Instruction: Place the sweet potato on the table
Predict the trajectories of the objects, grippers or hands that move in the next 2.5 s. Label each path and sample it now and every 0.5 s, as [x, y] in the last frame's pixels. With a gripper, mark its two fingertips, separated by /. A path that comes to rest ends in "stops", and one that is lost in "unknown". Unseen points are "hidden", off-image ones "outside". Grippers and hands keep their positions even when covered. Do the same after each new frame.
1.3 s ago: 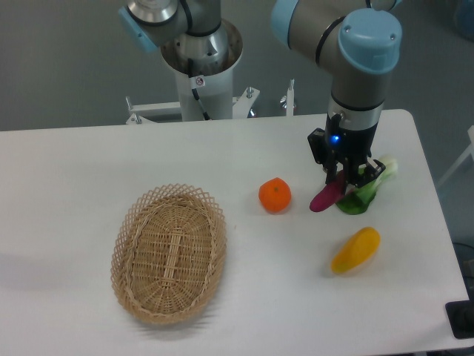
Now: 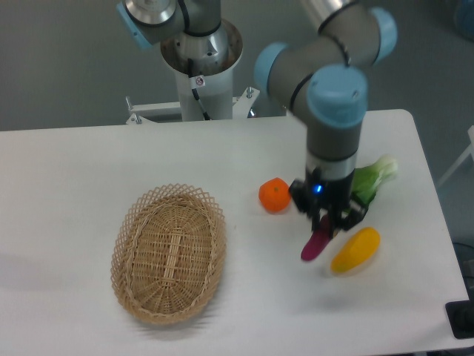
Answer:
purple sweet potato: [318, 240] [297, 273] [285, 282] [284, 285] stops
gripper: [327, 230]/[322, 228] [304, 272]/[298, 270] [293, 278]/[287, 276] [311, 279]/[272, 265] [333, 275]/[289, 263] [368, 229]/[322, 213]

